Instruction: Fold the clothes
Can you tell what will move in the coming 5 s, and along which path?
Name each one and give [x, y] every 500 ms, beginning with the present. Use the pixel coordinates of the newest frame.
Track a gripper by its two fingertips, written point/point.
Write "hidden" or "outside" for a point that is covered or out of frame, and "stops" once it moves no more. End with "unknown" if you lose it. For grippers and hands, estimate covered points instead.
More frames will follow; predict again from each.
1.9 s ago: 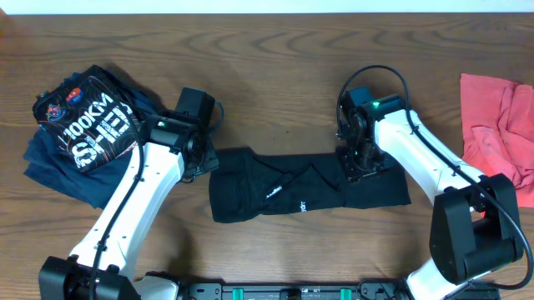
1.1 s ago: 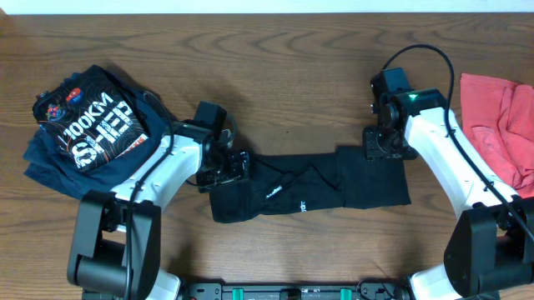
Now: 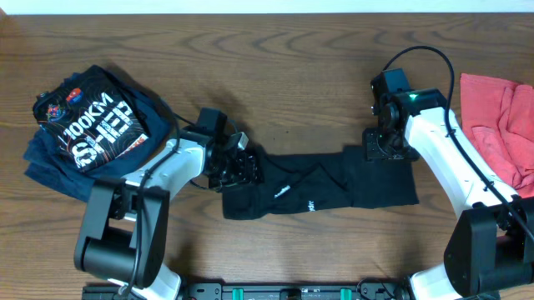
black shirt with small white logos: [317, 182] [324, 182] [325, 182] [326, 182] [336, 181] [310, 179] [284, 177] [272, 171] [289, 169] [300, 175] [302, 179]
robot's left gripper: [244, 187]/[263, 183] [250, 190]/[266, 187] [246, 185]/[275, 182] [246, 183]/[278, 183] [266, 181]/[267, 181] [232, 184]/[233, 184] [211, 174]/[212, 174] [215, 154]/[216, 153] [270, 151]/[271, 151] [308, 161]/[308, 161] [313, 164]/[315, 164]
robot's right gripper: [370, 157]/[396, 156] [369, 157]/[396, 157] [367, 160]/[393, 158] [365, 159]/[391, 158] [363, 159]/[390, 158] [367, 158]/[395, 157] [365, 173]/[387, 173] [353, 180]/[374, 179] [343, 181]/[364, 178] [336, 184]/[357, 180] [333, 185]/[354, 180]

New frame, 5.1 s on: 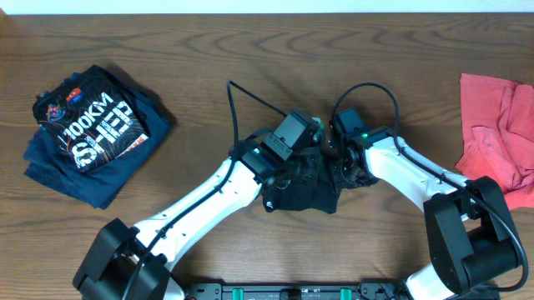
black shirt with small white logos: [302, 179] [301, 179] [301, 177] [307, 173] [312, 168] [316, 164] [317, 165] [324, 159] [335, 149] stops
robot's left gripper: [314, 167]/[320, 168] [275, 151]/[287, 153] [251, 155]/[264, 156] [252, 159]/[265, 159] [253, 159]/[266, 159] [253, 158]/[266, 158] [259, 160]/[274, 161] [264, 166]/[281, 168] [278, 177]/[297, 181] [267, 132]/[291, 134] [286, 138]/[306, 142]
robot's right gripper: [333, 186]/[355, 181] [351, 147]/[378, 144] [325, 166]/[348, 161] [330, 168]/[355, 163] [349, 142]/[349, 142] [348, 155]/[368, 151] [331, 179]/[351, 173] [350, 184]/[350, 184] [374, 137]/[379, 137] [343, 159]/[360, 157] [334, 182]/[343, 182]

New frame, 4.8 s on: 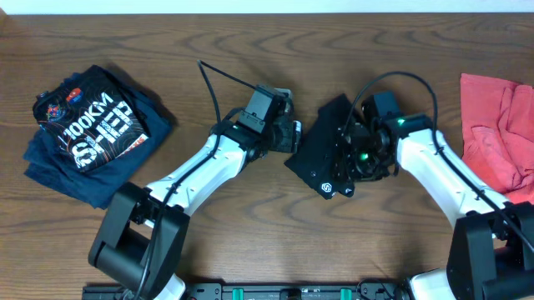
black shirt with small white logos: [333, 148] [335, 147] [342, 140] [342, 137] [344, 136] [344, 135] [344, 135] [343, 136] [340, 136] [341, 137] [285, 115]
robot's left gripper: [278, 130]/[302, 134] [300, 152]/[304, 153] [298, 169]/[299, 169] [304, 150]/[323, 154] [315, 132]/[336, 137] [319, 133]/[339, 138] [314, 139]/[331, 143] [300, 141]/[324, 146] [264, 114]/[297, 113] [297, 121]/[323, 122] [311, 116]/[312, 116]
robot's right gripper: [332, 178]/[348, 177] [344, 177]/[344, 177] [369, 163]/[372, 163] [372, 151]/[375, 151] [369, 140]/[373, 140] [365, 130]/[367, 130] [358, 127]/[360, 126] [359, 122]/[371, 119] [373, 119]/[396, 115] [373, 122]/[396, 117] [373, 124]/[396, 120]

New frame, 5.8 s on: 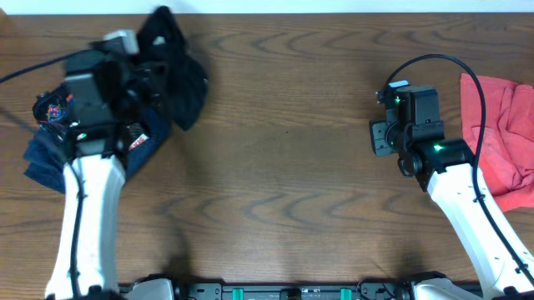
black shirt with small white logos: [169, 71] [126, 91] [100, 104] [99, 107] [99, 110] [96, 111] [93, 112] stops
robot's left gripper: [158, 64]/[160, 64] [81, 77]/[83, 76] [61, 123]/[72, 111] [11, 95]/[44, 67] [61, 114]/[86, 87] [49, 105]/[74, 78] [149, 83]/[186, 73] [167, 136]/[211, 138] [138, 164]/[190, 167] stops
robot's right gripper: [373, 127]/[396, 123] [373, 127]/[396, 123] [373, 127]/[396, 123] [373, 129]/[397, 124] [373, 131]/[397, 126] [372, 134]/[399, 128] [346, 121]/[385, 110] [386, 122]/[427, 127] [415, 148]/[464, 157] [410, 179]/[457, 189] [407, 189]/[454, 199]

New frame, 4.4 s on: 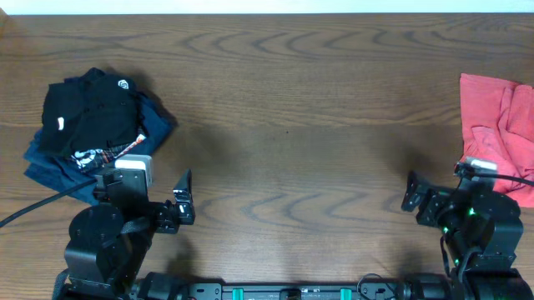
robot's left gripper: [136, 166]/[188, 170] [136, 166]/[188, 170] [136, 167]/[188, 170] [136, 167]/[188, 170] [136, 167]/[188, 170] [136, 167]/[188, 170] [136, 167]/[188, 170] [110, 185]/[164, 179] [128, 184]/[174, 176] [135, 172]/[179, 165] [136, 172]/[180, 166]
robot's right gripper: [411, 172]/[459, 182] [406, 196]/[453, 206] [405, 169]/[453, 173] [394, 166]/[441, 166] stops

